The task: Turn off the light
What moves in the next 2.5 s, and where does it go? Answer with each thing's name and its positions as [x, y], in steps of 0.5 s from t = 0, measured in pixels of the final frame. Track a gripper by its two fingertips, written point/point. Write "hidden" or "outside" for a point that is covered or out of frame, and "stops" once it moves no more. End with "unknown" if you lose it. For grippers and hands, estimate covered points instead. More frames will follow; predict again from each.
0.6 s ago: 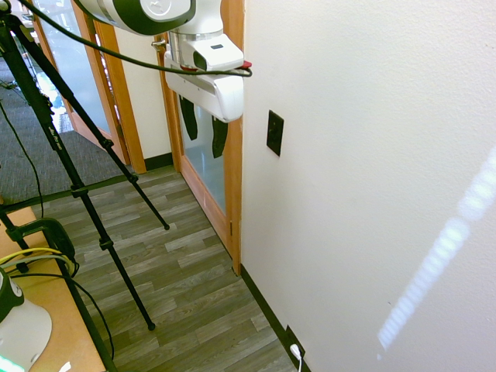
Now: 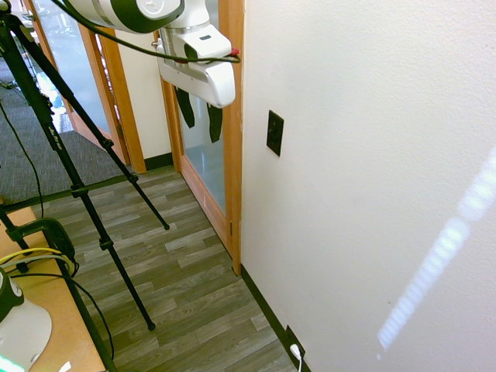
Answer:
gripper: [217, 136]/[196, 124] [256, 133]/[239, 119] [263, 132]/[250, 119] [260, 130]/[254, 123] [267, 122]/[266, 120] [270, 127]/[270, 127]

